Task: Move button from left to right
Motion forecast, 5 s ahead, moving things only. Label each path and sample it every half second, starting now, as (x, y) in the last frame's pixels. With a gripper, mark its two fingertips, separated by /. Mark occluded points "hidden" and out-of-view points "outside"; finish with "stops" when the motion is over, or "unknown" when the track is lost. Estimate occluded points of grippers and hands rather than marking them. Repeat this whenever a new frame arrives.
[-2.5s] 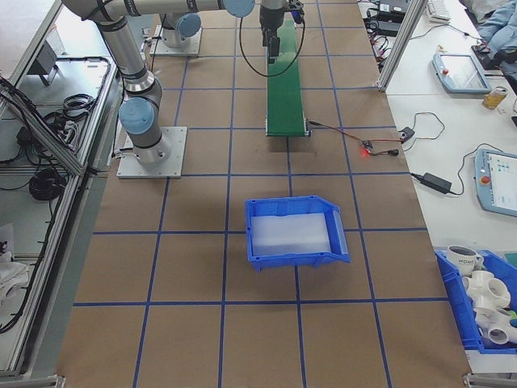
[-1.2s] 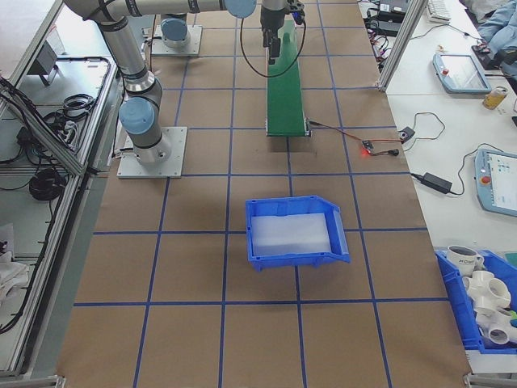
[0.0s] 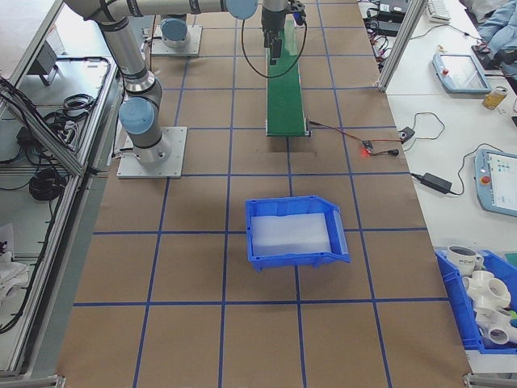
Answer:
green-capped push button: hidden hidden hidden hidden hidden hidden hidden hidden (284, 86) (289, 90) (299, 96)
robot gripper: (273, 65)/(273, 61) (276, 65)/(276, 61) (281, 70)/(281, 66) (285, 78)/(285, 73) (286, 84)/(287, 80) (286, 85)/(287, 81) (284, 81)/(285, 77) (282, 78)/(283, 74) (283, 84)/(284, 81) (289, 91)/(289, 88) (298, 98)/(299, 95)

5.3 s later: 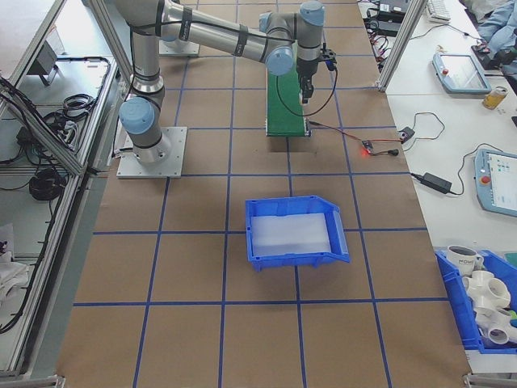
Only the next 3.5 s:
green-capped push button: (305, 100) (305, 145) (302, 178) (299, 212) (297, 229) stops
robot gripper: (305, 103)/(305, 99) (308, 148)/(303, 144) (305, 182)/(299, 177) (303, 215)/(295, 211) (300, 219)/(288, 210) (297, 196)/(278, 178) (285, 137)/(272, 123) (270, 69)/(268, 63)

